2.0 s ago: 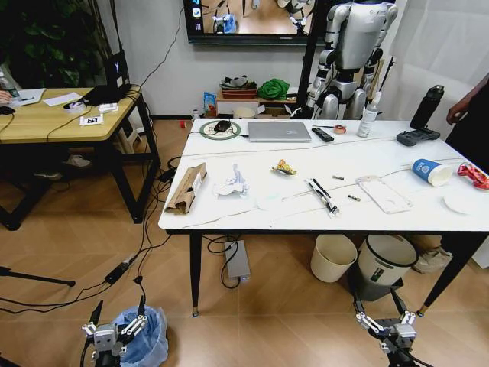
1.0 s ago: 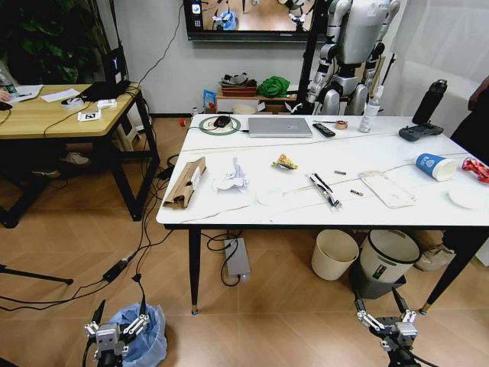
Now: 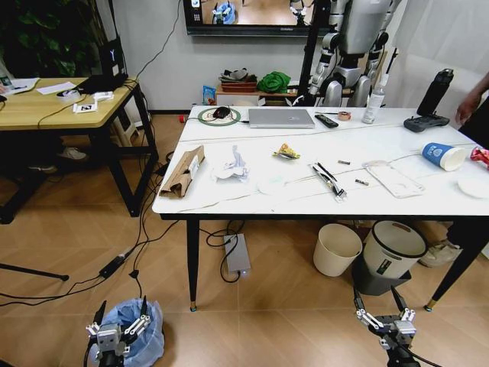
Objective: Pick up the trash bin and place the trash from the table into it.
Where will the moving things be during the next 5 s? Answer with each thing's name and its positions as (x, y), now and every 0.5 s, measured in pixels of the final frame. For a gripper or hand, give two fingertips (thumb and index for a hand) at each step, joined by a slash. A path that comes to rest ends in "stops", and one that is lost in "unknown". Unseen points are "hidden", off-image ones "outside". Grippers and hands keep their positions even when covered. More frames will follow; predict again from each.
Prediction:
trash bin with blue liner: (128, 334) (126, 333) (123, 332) (121, 330) (119, 329) (116, 327) (114, 326) (112, 324) (109, 322) stops
brown cardboard package: (183, 172) (182, 167) (180, 161) (179, 154) (178, 148) (176, 141) (175, 134) (173, 127) (171, 120) (170, 113) (168, 108)
long black and white wrapper: (329, 181) (331, 176) (333, 170) (335, 164) (337, 158) (339, 152) (342, 145) (344, 138) (347, 131) (350, 125) (351, 120)
robot's left gripper: (107, 303)/(143, 298) (111, 301)/(145, 297) (110, 303)/(144, 299) (110, 305)/(145, 301) (108, 308)/(143, 303) (109, 309)/(144, 304) (109, 310)/(144, 305) (110, 309)/(145, 304) (112, 308)/(146, 304) (110, 307)/(145, 302) (75, 302)/(114, 293)
robot's right gripper: (390, 289)/(357, 290) (391, 287)/(358, 289) (388, 286)/(356, 288) (387, 286)/(355, 288) (384, 286)/(353, 288) (382, 286)/(351, 288) stops

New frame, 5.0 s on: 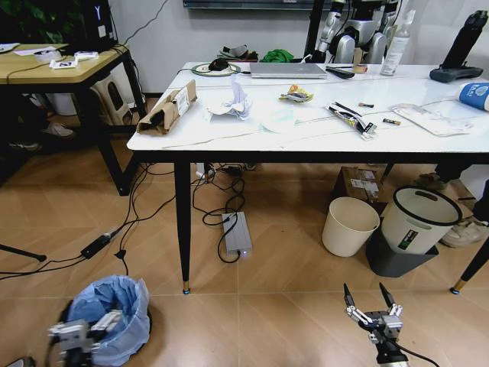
trash bin with blue liner: (107, 320) (106, 320) (107, 320) (112, 320) (120, 321) (128, 321) (138, 322) (173, 327) (202, 329) (208, 328) (212, 330)
brown cardboard package: (168, 108) (169, 109) (169, 109) (169, 109) (169, 109) (169, 109) (169, 109) (169, 109) (169, 110) (170, 118) (173, 126)
long black and white wrapper: (351, 120) (352, 121) (352, 122) (352, 122) (352, 122) (352, 122) (352, 122) (352, 122) (351, 122) (348, 129) (344, 137)
robot's left gripper: (75, 302)/(114, 293) (39, 319)/(78, 306) (52, 322)/(86, 308) (62, 324)/(89, 312) (76, 322)/(85, 318) (91, 316)/(91, 316) (106, 312)/(106, 312) (141, 316)/(141, 316) (168, 318)/(168, 318) (174, 319)/(175, 319) (176, 319)/(177, 319)

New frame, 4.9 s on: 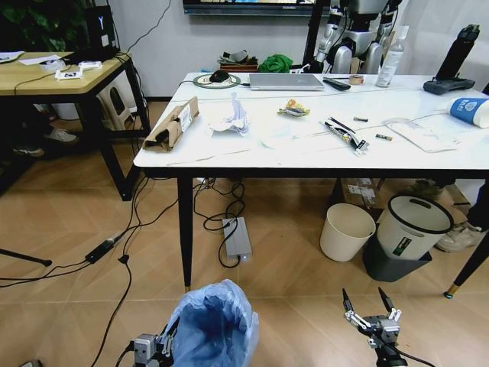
trash bin with blue liner: (212, 330) (212, 330) (213, 330) (214, 331) (215, 331) (216, 332) (218, 332) (219, 332) stops
brown cardboard package: (173, 125) (174, 132) (176, 139) (177, 146) (179, 152) (180, 158) (181, 164) (182, 169) (183, 175) (184, 180) (185, 185)
long black and white wrapper: (345, 135) (342, 142) (339, 149) (337, 156) (334, 162) (332, 168) (330, 173) (328, 179) (327, 184) (325, 189) (323, 194)
human hand on the left: outside outside outside outside outside outside outside (2, 86)/(5, 90) (3, 89)/(7, 93) (5, 92)/(9, 97) (7, 95)/(12, 100)
robot's left gripper: (176, 320)/(176, 320) (177, 319)/(177, 319) (178, 320)/(178, 320) (179, 321)/(179, 321) (179, 322)/(179, 322) (179, 323)/(180, 323) (182, 323)/(182, 323) (183, 324)/(183, 324) stops

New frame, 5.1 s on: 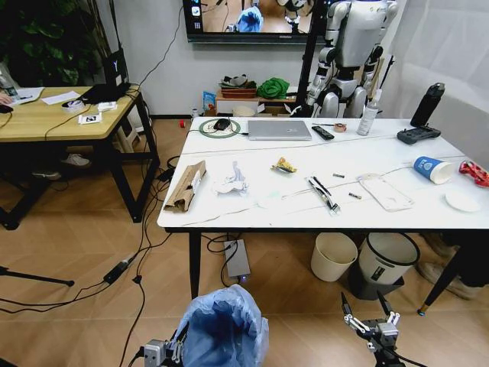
trash bin with blue liner: (222, 333) (220, 332) (215, 333) (206, 333) (201, 327) (199, 323) (191, 320) (186, 320) (181, 321) stops
robot's left gripper: (186, 325)/(186, 325) (185, 326)/(185, 326) (182, 323)/(182, 323) (170, 325)/(170, 325) (165, 318)/(165, 318) (158, 317)/(159, 317) (148, 315)/(149, 315) (139, 316)/(139, 316) (140, 314)/(140, 314) stops
robot's right gripper: (376, 293)/(345, 296) (375, 293)/(345, 296) (375, 293)/(345, 296) (391, 281)/(360, 277) (383, 204)/(350, 205) (313, 176)/(287, 176) (236, 178)/(209, 180) (211, 190)/(183, 192) (197, 197)/(169, 197) (200, 201)/(176, 201) (190, 201)/(180, 202)

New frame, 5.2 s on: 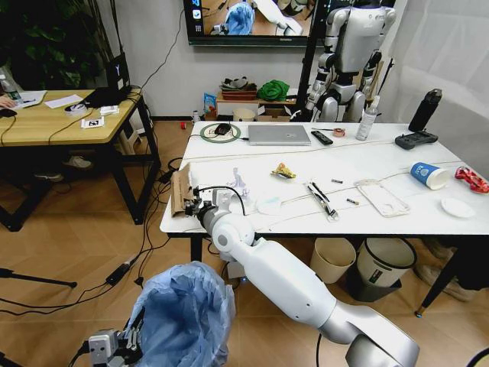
trash bin with blue liner: (182, 318) (187, 319) (189, 319) (190, 318) (191, 318) (190, 316) (188, 315) (188, 314) (190, 316) (194, 319) (196, 318)
brown cardboard package: (183, 190) (194, 167) (193, 183) (185, 224) (177, 265) (174, 280) (173, 285) (187, 302) (199, 316) (202, 319) (204, 319)
robot's left gripper: (141, 311)/(141, 311) (148, 311)/(148, 311) (151, 310)/(151, 310) (151, 309)/(152, 309) (152, 308)/(152, 308) (152, 312)/(152, 312) (149, 310)/(149, 310) (149, 308)/(149, 308) (152, 310)/(152, 310) (155, 313)/(155, 313) (158, 312)/(158, 312)
robot's right gripper: (191, 200)/(187, 200) (205, 181)/(204, 181) (220, 208)/(220, 208) (209, 260)/(208, 260) (205, 299)/(205, 299) (205, 302)/(205, 302) (204, 308)/(204, 309) (208, 304)/(200, 317) (231, 259)/(210, 284) (281, 205)/(256, 213) (335, 198)/(310, 202)

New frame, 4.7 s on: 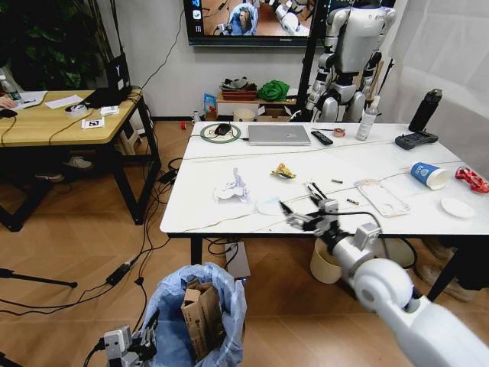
long black and white wrapper: (321, 201) (321, 201) (321, 201) (322, 201) (322, 193) (267, 186) (202, 229) (186, 263) (178, 280) (180, 281) (187, 339)
robot's right gripper: (306, 198)/(280, 204) (341, 201)/(316, 205) (337, 206)/(316, 209) (332, 208)/(322, 209) (328, 204)/(328, 204) (270, 202)/(270, 202) (226, 250)/(226, 250) (204, 294)/(204, 294) (202, 297)/(202, 297) (205, 295)/(201, 301) (212, 283)/(198, 309)

